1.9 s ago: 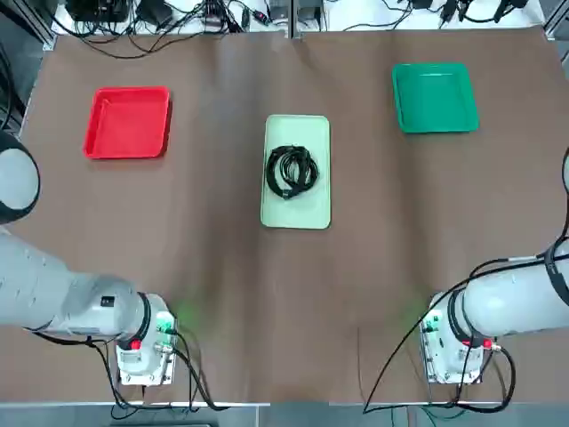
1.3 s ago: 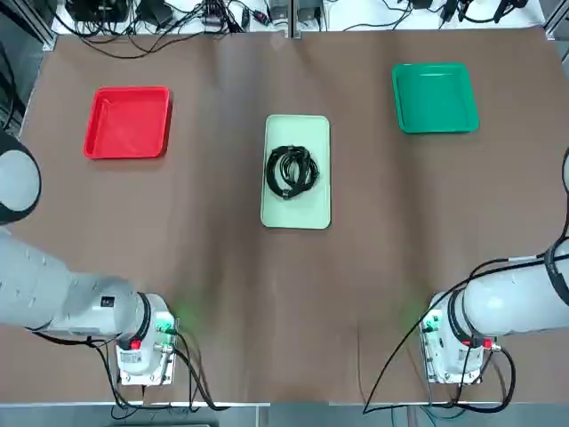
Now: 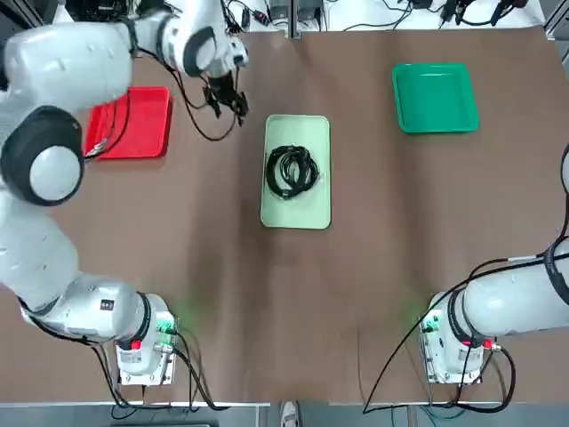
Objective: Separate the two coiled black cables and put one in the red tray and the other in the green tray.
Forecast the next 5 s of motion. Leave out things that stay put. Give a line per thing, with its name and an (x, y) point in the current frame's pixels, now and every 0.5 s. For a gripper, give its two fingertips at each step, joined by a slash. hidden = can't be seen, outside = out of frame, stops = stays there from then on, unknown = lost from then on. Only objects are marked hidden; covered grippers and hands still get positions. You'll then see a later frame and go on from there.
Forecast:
large coiled black cable: (290, 172) (290, 172) (290, 172) (290, 172) (290, 172) (290, 172) (290, 172) (290, 172) (291, 167) (293, 149) (295, 133)
small coiled black cable: (299, 169) (299, 169) (299, 169) (299, 169) (300, 169) (300, 169) (300, 169) (300, 169) (300, 163) (302, 145) (305, 130)
left gripper: (219, 117)/(241, 125) (238, 132)/(260, 138) (255, 147)/(276, 152) (263, 155)/(281, 157) (264, 153)/(281, 155) (264, 150)/(281, 153) (269, 158)/(280, 157) (273, 161)/(278, 160) (273, 155)/(278, 154) (274, 134)/(280, 133) (273, 115)/(278, 113)
right gripper: (458, 24)/(493, 26) (458, 24)/(493, 26) (457, 25)/(492, 27) (457, 26)/(492, 28) (457, 26)/(492, 28) (457, 26)/(492, 28) (457, 26)/(492, 28) (445, 32)/(478, 34) (409, 53)/(436, 65) (393, 65)/(415, 84) (384, 72)/(399, 95)

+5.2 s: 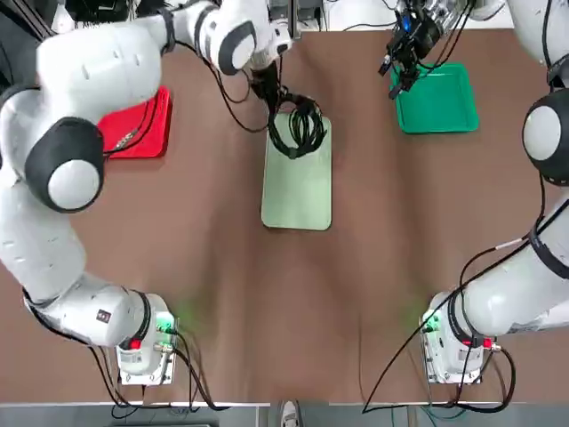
large coiled black cable: (295, 126) (300, 99) (309, 79) (309, 79) (309, 79) (309, 79) (309, 78) (308, 78) (293, 78) (249, 65) (191, 62)
small coiled black cable: (307, 124) (316, 95) (325, 76) (325, 76) (325, 76) (325, 75) (325, 73) (337, 74) (374, 84) (419, 89) (436, 90)
left gripper: (272, 107)/(277, 105) (275, 81)/(281, 78) (281, 66)/(287, 63) (281, 65)/(287, 63) (281, 65)/(287, 62) (281, 65)/(287, 62) (281, 65)/(287, 62) (281, 66)/(287, 64) (265, 64)/(272, 62) (220, 52)/(226, 49) (162, 49)/(167, 45)
right gripper: (380, 75)/(392, 99) (370, 77)/(370, 103) (357, 80)/(353, 109) (357, 72)/(351, 104) (356, 66)/(349, 99) (348, 69)/(343, 98) (343, 75)/(340, 93) (353, 79)/(353, 87) (392, 76)/(395, 82) (435, 75)/(440, 79) (448, 76)/(453, 80)

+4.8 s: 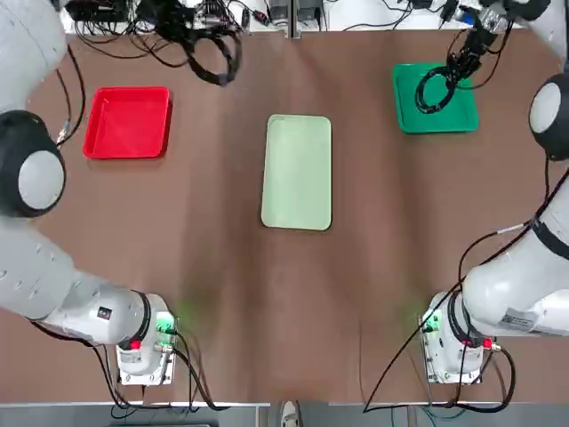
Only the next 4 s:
large coiled black cable: (214, 57) (156, 68) (124, 103) (122, 113) (125, 117) stops
left gripper: (185, 44)/(190, 40) (127, 58)/(132, 53) (100, 90)/(104, 86) (100, 102)/(106, 95) (100, 101)/(112, 92) (78, 67)/(104, 66) outside outside outside
right gripper: (449, 76)/(453, 79) (447, 77)/(452, 81) (447, 80)/(451, 85) (444, 75)/(456, 77) (442, 61)/(464, 59) (446, 20)/(481, 13) outside outside outside

